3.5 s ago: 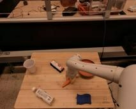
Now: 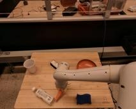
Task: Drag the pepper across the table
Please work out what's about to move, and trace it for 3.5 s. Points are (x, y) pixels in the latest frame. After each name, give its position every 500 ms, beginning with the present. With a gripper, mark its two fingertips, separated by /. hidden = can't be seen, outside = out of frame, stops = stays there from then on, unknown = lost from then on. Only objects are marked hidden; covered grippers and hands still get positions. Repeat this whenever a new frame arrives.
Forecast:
orange pepper: (60, 95) (58, 94) (56, 93) (53, 91) (49, 90) (47, 88) (45, 86) (44, 83)
robot's right gripper: (61, 91)/(61, 90) (60, 90)/(59, 89) (58, 89)/(57, 89) (54, 88)/(53, 87) (50, 86)/(49, 86) (49, 84)/(48, 84) (47, 82)/(46, 82) (45, 79)/(44, 79)

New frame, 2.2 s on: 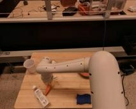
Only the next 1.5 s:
orange pepper: (48, 89) (46, 87) (45, 85) (43, 82)
robot's right gripper: (49, 85)/(49, 85) (48, 83)/(47, 83) (46, 81)/(45, 81) (44, 79)/(43, 79)

